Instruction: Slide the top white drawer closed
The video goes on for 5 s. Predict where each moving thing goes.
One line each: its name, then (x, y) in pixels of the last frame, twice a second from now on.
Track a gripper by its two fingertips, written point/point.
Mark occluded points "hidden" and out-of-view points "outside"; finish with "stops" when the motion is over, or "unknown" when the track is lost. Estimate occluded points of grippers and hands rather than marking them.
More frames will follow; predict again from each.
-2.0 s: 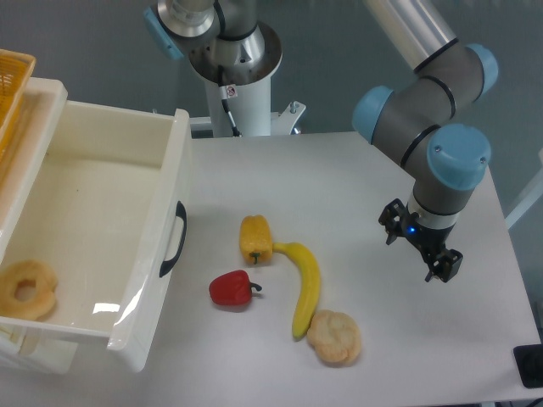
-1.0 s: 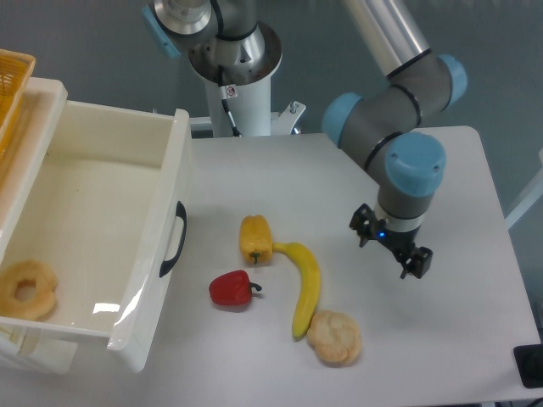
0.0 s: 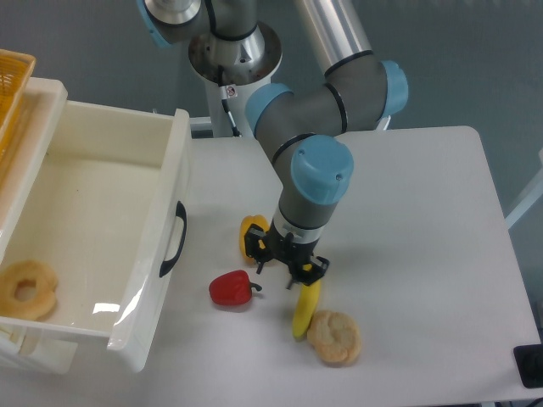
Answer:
white drawer with black handle: (92, 231) (92, 231) (92, 231) (92, 231) (91, 231) (83, 229) (76, 227) (64, 226) (57, 224) stops
golden ring donut: (26, 290) (26, 290) (26, 290) (26, 290) (26, 290) (19, 289) (11, 287) (2, 282) stops
gripper: (286, 283)/(264, 272) (238, 243)/(238, 243) (201, 248)/(201, 248) (192, 248)/(192, 248) (184, 247)/(184, 247) (176, 245)/(176, 245) (167, 239)/(167, 239) (151, 236)/(151, 236) (142, 234)/(142, 234) (158, 239)/(158, 239) (165, 247)/(165, 247)

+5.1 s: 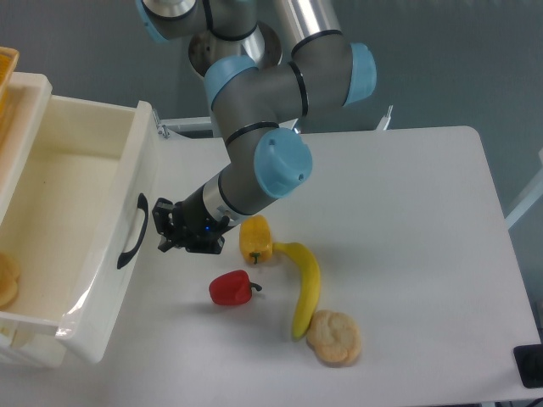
white drawer with black handle: (57, 224) (56, 224) (53, 223) (49, 220) (39, 216) (27, 212) (15, 210) (10, 209) stops
gripper: (162, 246)/(162, 246) (146, 240)/(146, 240) (141, 237)/(141, 237) (136, 232)/(136, 232) (123, 225)/(123, 225) (101, 218)/(101, 218) (78, 213)/(78, 213) (65, 209)/(65, 209) (65, 211)/(57, 206) (152, 238)/(108, 209) (300, 270)/(256, 244)

